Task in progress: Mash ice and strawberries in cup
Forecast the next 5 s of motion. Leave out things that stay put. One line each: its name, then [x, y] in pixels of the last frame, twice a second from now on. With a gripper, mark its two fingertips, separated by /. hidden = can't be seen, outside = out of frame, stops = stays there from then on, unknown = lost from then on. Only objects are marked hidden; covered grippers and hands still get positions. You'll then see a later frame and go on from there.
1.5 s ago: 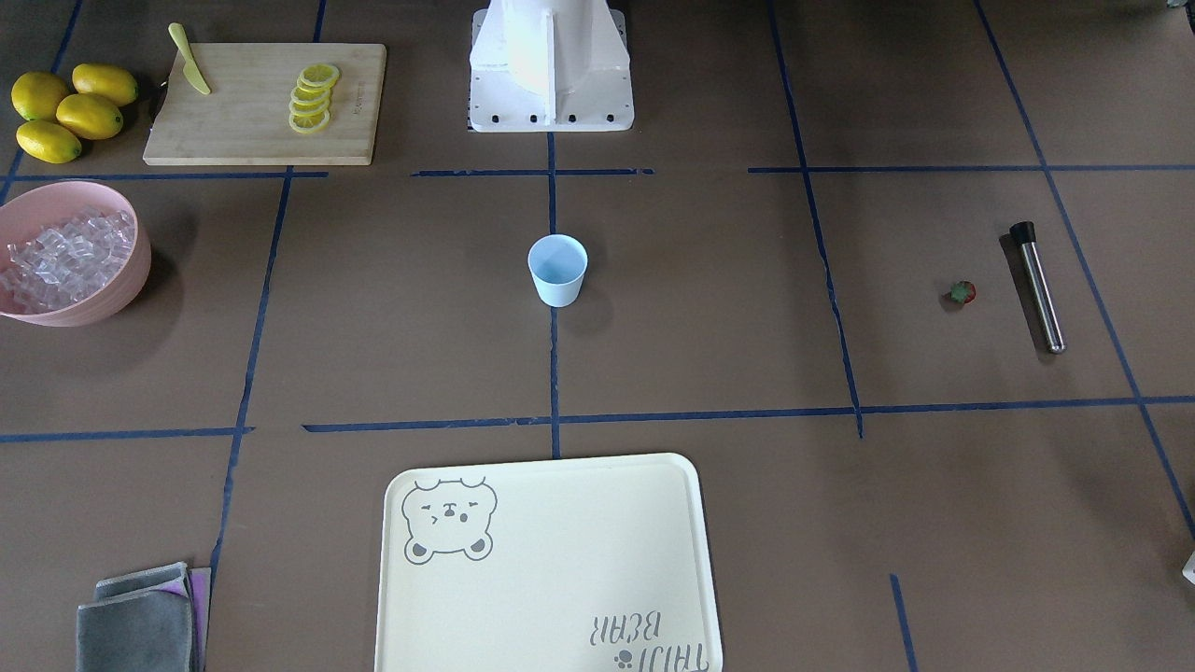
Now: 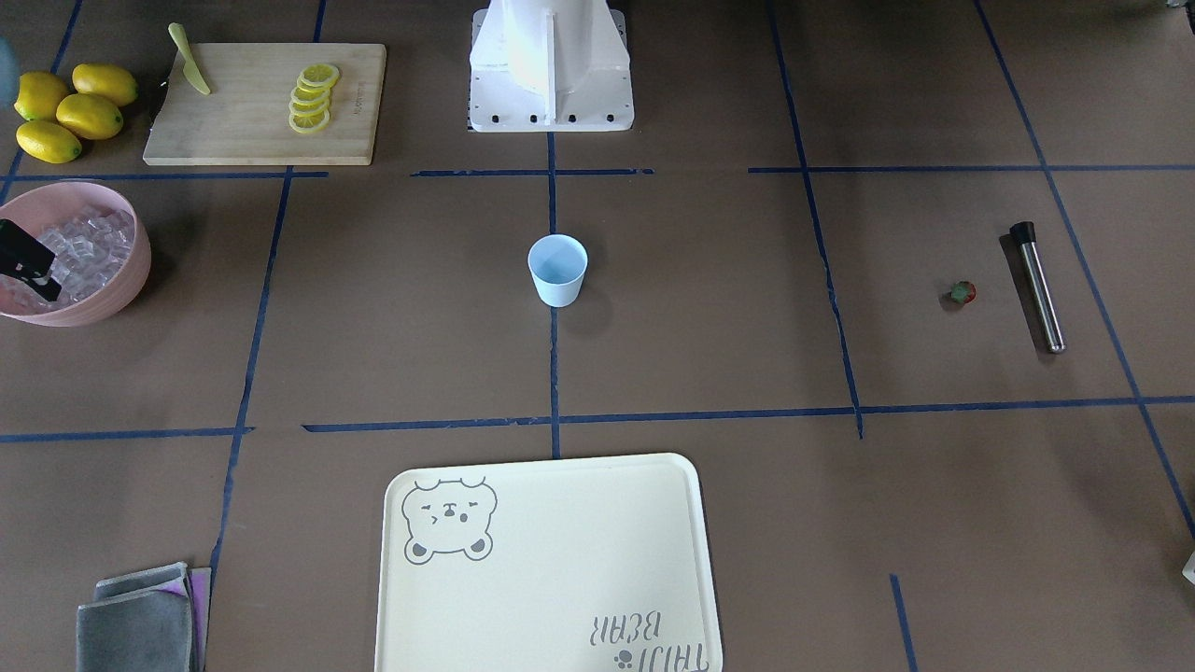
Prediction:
clear ice cube: [37, 273] [37, 273] [37, 273] [37, 273] [37, 273] [37, 273] [64, 295] [174, 297] [338, 286] [502, 275] [546, 260]
robot's right gripper: [56, 297]/outside [80, 289]/[9, 294] [79, 269]/[14, 274] [78, 264]/[20, 270] [74, 268]/[38, 272] [56, 271]/[39, 273] [67, 295]/[48, 297] [185, 303]/[166, 307] [351, 285]/[333, 289] [516, 272]/[500, 274] [569, 245]/[553, 246]

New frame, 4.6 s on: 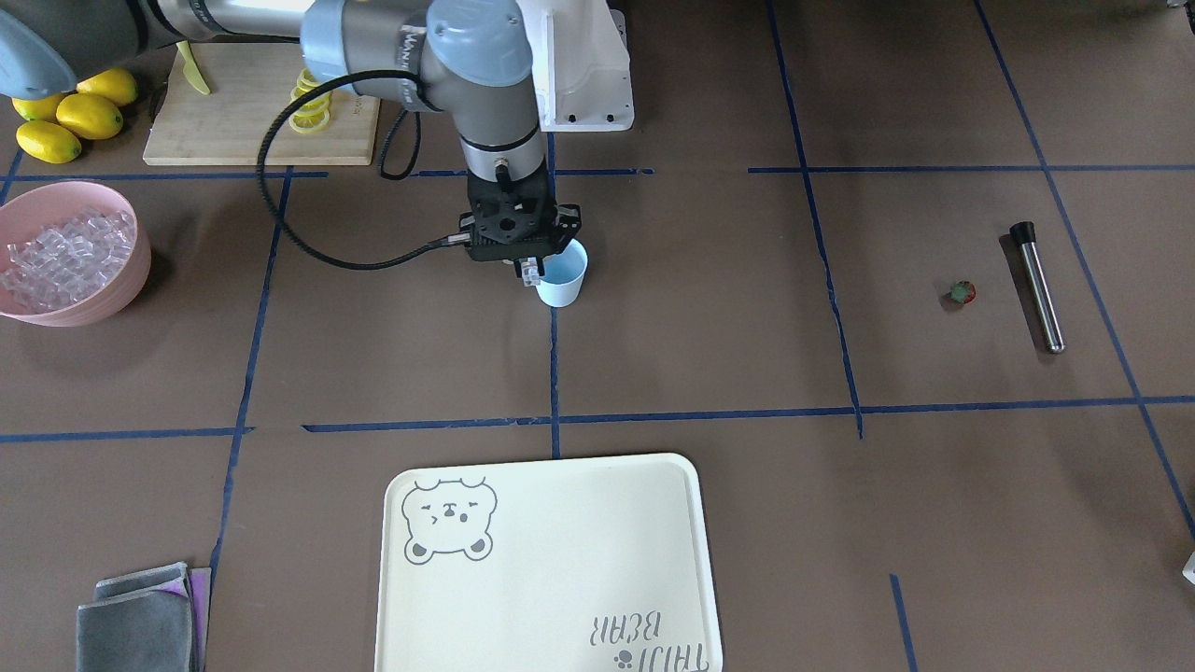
clear ice cube: [530, 273] [549, 257] [562, 246] hidden hidden hidden hidden hidden hidden hidden hidden
robot's right gripper: [536, 268]/[520, 270] [569, 243]/[553, 244] [580, 239]/[544, 241] [589, 241]/[522, 245] [513, 255]/[441, 261] [335, 249]/[257, 268] [171, 242]/[92, 272] [79, 218]/[5, 250] [74, 230]/[9, 259] [98, 235]/[44, 260] [107, 236]/[59, 257]

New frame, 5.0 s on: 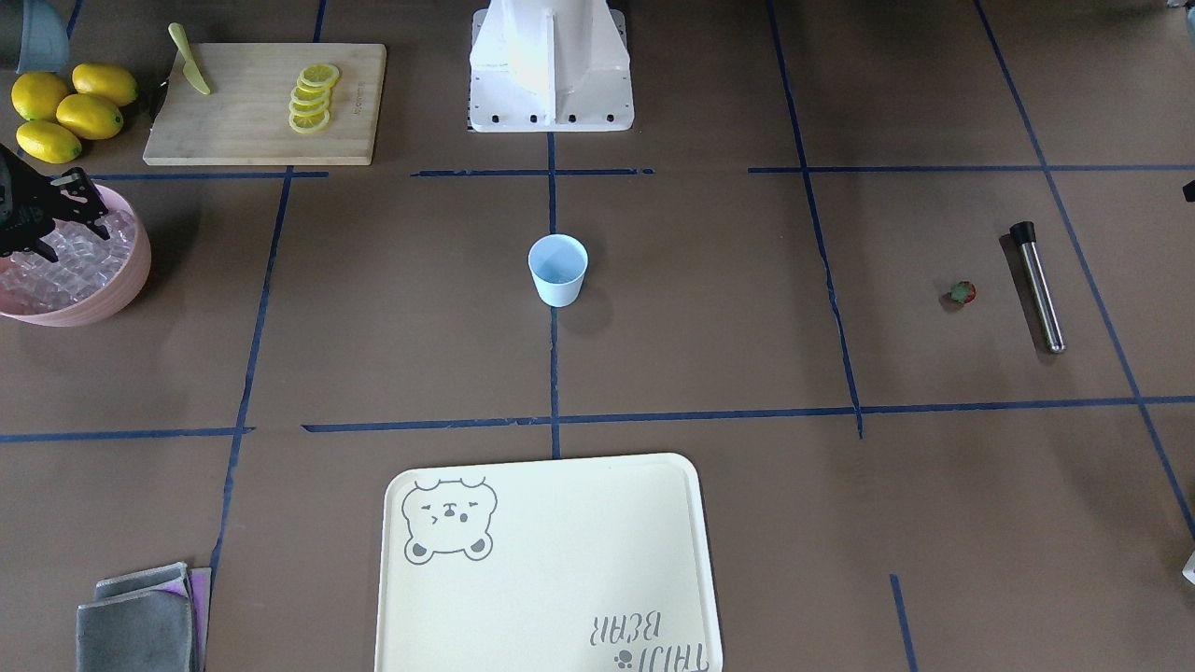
clear ice cube: [77, 245] [77, 245] [91, 253] [116, 267] [140, 281] [284, 273] [437, 262] [507, 253] [562, 246] hidden hidden
robot's right gripper: [107, 236]/[59, 257] [102, 238]/[62, 256] [95, 245]/[77, 252] [81, 249]/[64, 257] [138, 277]/[119, 283] [343, 270]/[325, 273] [510, 247]/[493, 248] [571, 242]/[555, 242] [576, 243]/[547, 243] [596, 236]/[529, 237] [553, 244]/[484, 245]

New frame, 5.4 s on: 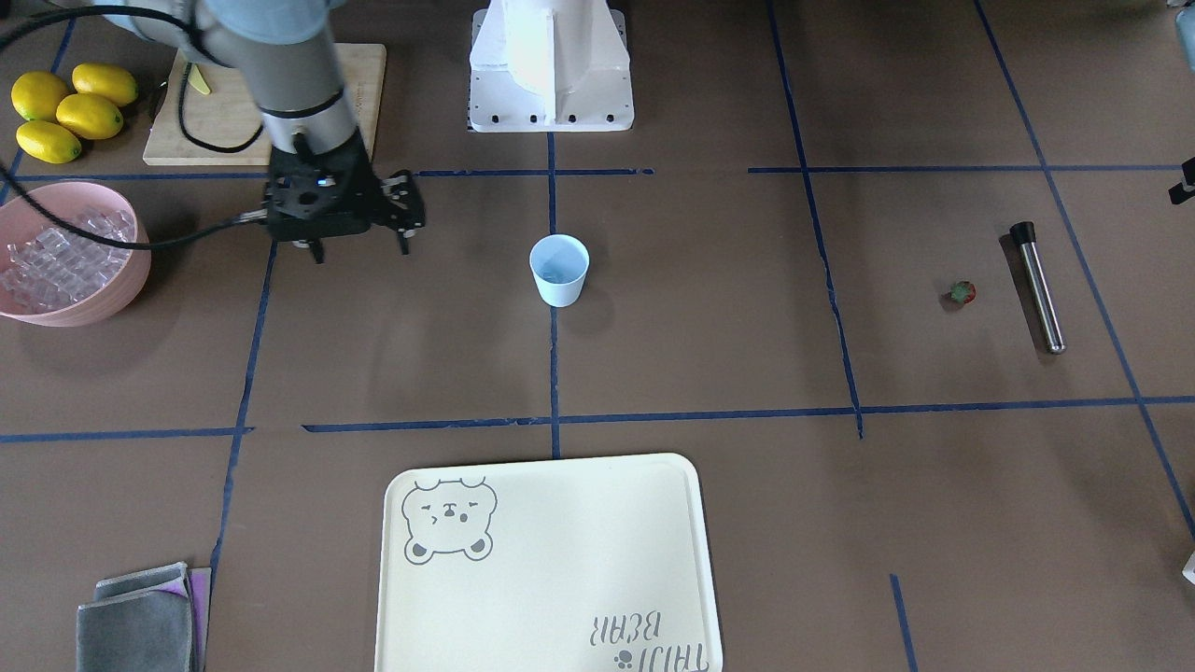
clear ice cube: [54, 241] [54, 241] [54, 241] [54, 241] [54, 241] [54, 241] [55, 241] [56, 241] [142, 268] [260, 287] [386, 282]
robot's right gripper: [401, 249]/[324, 258] [178, 268]/[95, 288] [47, 238]/outside [52, 225]/outside [77, 222]/[17, 253] [73, 226]/[22, 254] [66, 233]/[49, 244] [67, 232]/[49, 242] [127, 266]/[107, 273] [310, 281]/[290, 286] [480, 264]/[460, 266]

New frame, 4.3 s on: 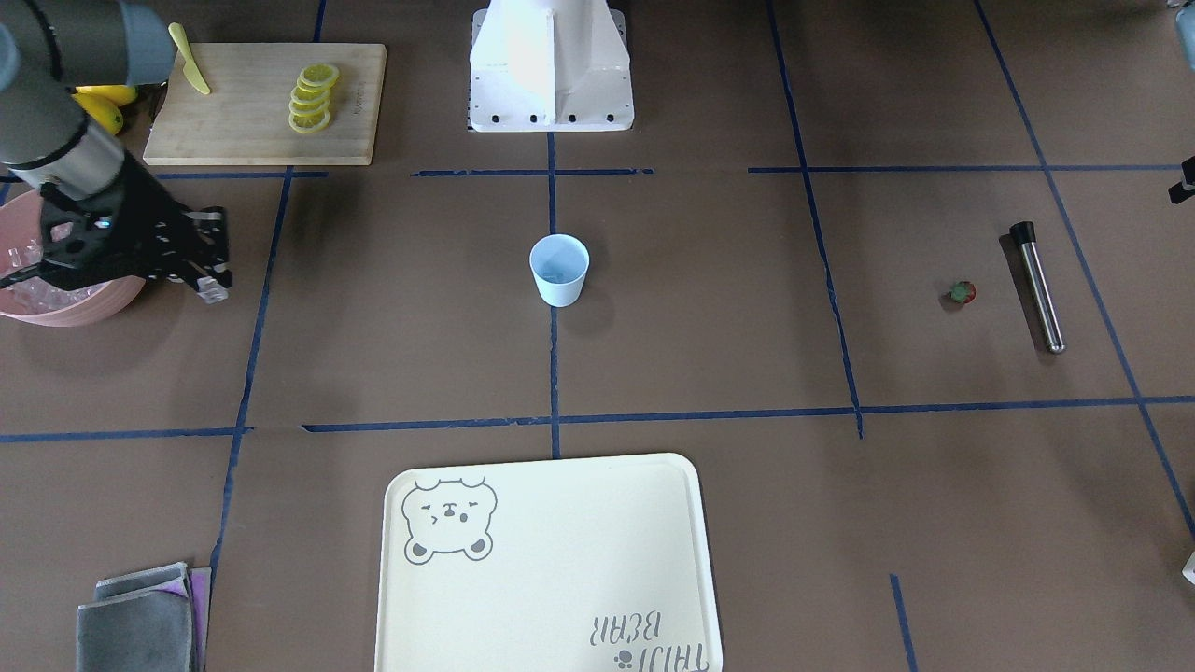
clear ice cube: [211, 289] [337, 284] [447, 269] [545, 248] hidden hidden hidden hidden hidden hidden hidden
robot's left gripper: outside/[1182, 197] outside/[1182, 198] outside/[1182, 198] outside/[1182, 198] outside/[1182, 198] outside/[1180, 199] outside/[1178, 202] outside/[1180, 216] outside/[1183, 234] outside/[1181, 241] [1172, 271]/[1100, 251]
robot's right gripper: [232, 282]/[212, 288] [423, 274]/[403, 276] [535, 245]/[516, 246] [560, 242]/[542, 243] [575, 248]/[554, 248] [591, 248]/[529, 247] [486, 298]/[409, 301] [224, 349]/[129, 366] outside outside outside

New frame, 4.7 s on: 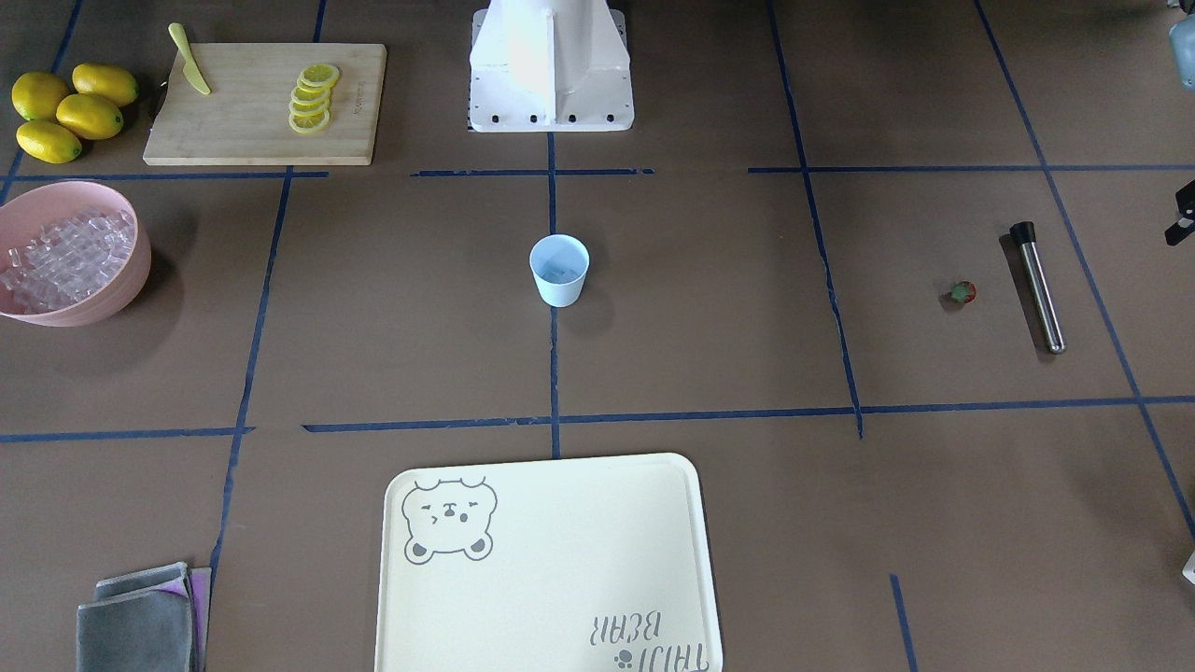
red strawberry: [962, 293] [962, 293] [962, 293] [962, 293] [962, 293] [963, 293] [894, 279] [797, 259] [699, 240] [634, 237] [584, 242]
robot's left gripper: outside/[1164, 243] [1121, 274]/[1054, 258] [1053, 287]/[990, 277] [1013, 295]/[954, 285] [1001, 299]/[947, 289] [978, 300]/[956, 296] [959, 301]/[936, 296] [899, 295]/[873, 291] [735, 255]/[707, 255] [610, 229]/[583, 231] [569, 227]/[542, 230]

